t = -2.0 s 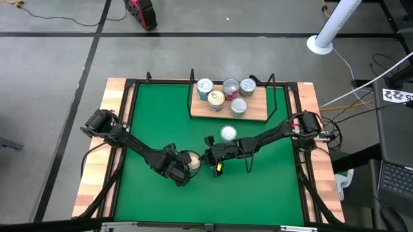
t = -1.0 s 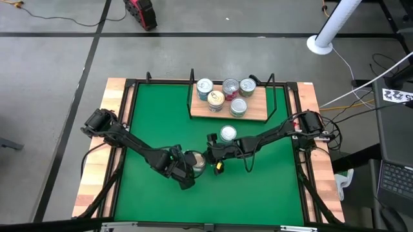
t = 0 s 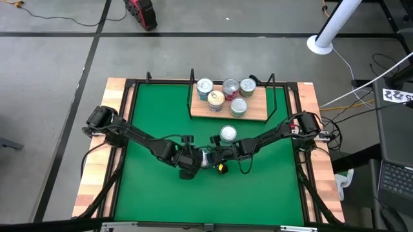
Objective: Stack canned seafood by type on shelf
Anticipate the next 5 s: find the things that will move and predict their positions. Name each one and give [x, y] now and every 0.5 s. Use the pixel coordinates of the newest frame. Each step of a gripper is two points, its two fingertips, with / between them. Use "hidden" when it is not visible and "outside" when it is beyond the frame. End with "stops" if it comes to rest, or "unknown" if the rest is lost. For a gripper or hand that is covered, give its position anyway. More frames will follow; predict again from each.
gold-lidded flat can: [204, 158] [204, 156] [204, 153] hidden hidden hidden [204, 153] [210, 151] [218, 137] [220, 101] [220, 99]
robot's left gripper: [197, 154]/[197, 158] [200, 149]/[196, 158] [205, 149]/[198, 156] [207, 149]/[201, 155] [207, 145]/[201, 154] [207, 146]/[201, 155] [203, 149]/[199, 156] [207, 147]/[206, 155] [216, 129]/[219, 135] [216, 95]/[221, 98] [215, 92]/[220, 94]
robot's right gripper: [209, 154]/[209, 154] [210, 154]/[210, 154] [216, 153]/[216, 152] [212, 147]/[212, 147] [210, 147]/[210, 147] [208, 148]/[208, 148] [208, 148]/[208, 148] [222, 139]/[222, 139] [237, 124]/[237, 124] [239, 116]/[239, 115] [231, 105]/[231, 105]

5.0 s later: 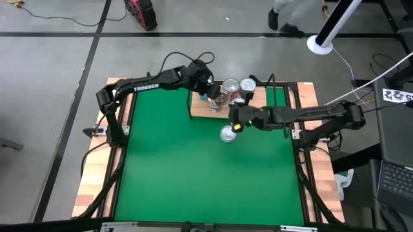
robot's left gripper: [215, 92]/[220, 94] [215, 91]/[220, 93] [216, 87]/[221, 89] [213, 90]/[218, 92] [215, 93]/[220, 95] [217, 94]/[221, 96] [216, 93]/[222, 96] [215, 92]/[222, 95] [212, 91]/[220, 95] [212, 86]/[218, 92] [220, 100]/[222, 111]
robot's right gripper: [231, 105]/[231, 105] [226, 98]/[227, 97] [226, 98]/[227, 98] [226, 98]/[227, 98] [225, 100]/[225, 100] [225, 100]/[225, 100] [222, 101]/[222, 100] [222, 101]/[223, 101] [223, 101]/[223, 101] [227, 99]/[227, 99] [246, 103]/[247, 103]

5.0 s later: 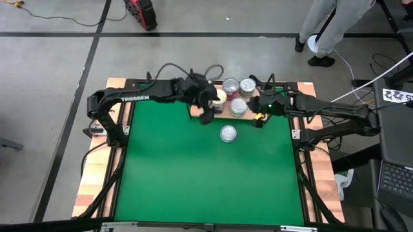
blue can with silver lid: [228, 134] [228, 134] [228, 134] [228, 134] [229, 134] [230, 135] [231, 136] [232, 137] [232, 139] [232, 143] [230, 159]
robot's left gripper: [220, 100]/[222, 111] [224, 131]/[222, 143] [222, 139]/[222, 144] [220, 136]/[220, 136] [219, 135]/[219, 135] [223, 135]/[223, 135] [224, 137]/[224, 137] [225, 138]/[225, 138] [230, 136]/[230, 137] stops
robot's right gripper: [246, 103]/[247, 103] [247, 121]/[247, 121] [244, 125]/[244, 125] [242, 126]/[242, 125] [239, 128]/[239, 128] [238, 131]/[238, 130] [238, 134]/[238, 133] [239, 134]/[239, 134] [239, 135]/[239, 134] [239, 136]/[239, 136] [234, 139]/[234, 139]

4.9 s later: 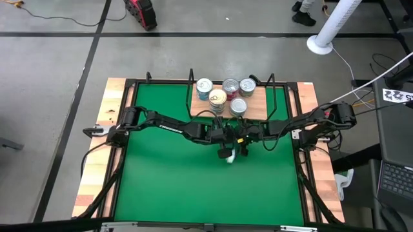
blue can with silver lid: [230, 155] [228, 173] [227, 183] [227, 178] [228, 174] [228, 170] [228, 172] [226, 169] [219, 149] [213, 131] [212, 123]
robot's left gripper: [231, 136]/[231, 136] [228, 140]/[228, 140] [219, 159]/[219, 159] [215, 161]/[215, 161] [209, 161]/[209, 161] [208, 160]/[208, 161] [207, 160]/[207, 160] [210, 159]/[210, 160] [204, 143]/[204, 143] [204, 130]/[204, 136] [204, 119]/[203, 132]
robot's right gripper: [234, 140]/[234, 139] [237, 140]/[238, 140] [245, 164]/[245, 164] [244, 186]/[237, 177] [236, 184]/[225, 173] [234, 173]/[223, 163] [235, 173]/[225, 165] [231, 167]/[227, 163] [225, 150]/[223, 145] [216, 130]/[215, 124] [214, 122]/[215, 116]

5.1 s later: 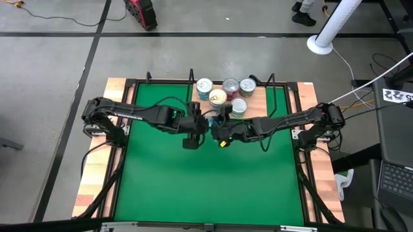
blue can with silver lid: [212, 122] [212, 121] [212, 119] [212, 112] [207, 88] [206, 83] stops
robot's left gripper: [204, 118]/[203, 131] [204, 115]/[203, 128] [204, 118]/[203, 124] [203, 113]/[203, 119] [205, 89]/[205, 95] [204, 81]/[205, 87] [204, 78]/[204, 84] [205, 79]/[205, 85] [205, 79]/[205, 87] [205, 78]/[204, 87] [201, 81]/[200, 90]
robot's right gripper: [213, 122]/[214, 116] [209, 122]/[210, 116] [209, 123]/[210, 115] [215, 121]/[217, 110] [239, 119]/[242, 108] [244, 135]/[247, 124] [250, 135]/[254, 124] stops

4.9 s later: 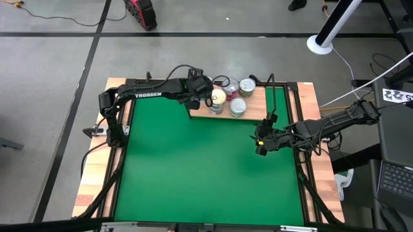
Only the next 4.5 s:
robot's left gripper: [201, 81]/[200, 90] [203, 81]/[202, 90] [202, 77]/[202, 82] [178, 100]/[178, 100] [176, 120]/[176, 120] [165, 120]/[165, 120] stops
robot's right gripper: [250, 136]/[254, 125] [250, 136]/[254, 125] [256, 131]/[259, 120] [264, 131]/[266, 120] [256, 143]/[255, 132] [256, 141]/[256, 134] [258, 138]/[258, 137] [261, 137]/[261, 136] [262, 146]/[262, 146] [261, 142]/[261, 141]

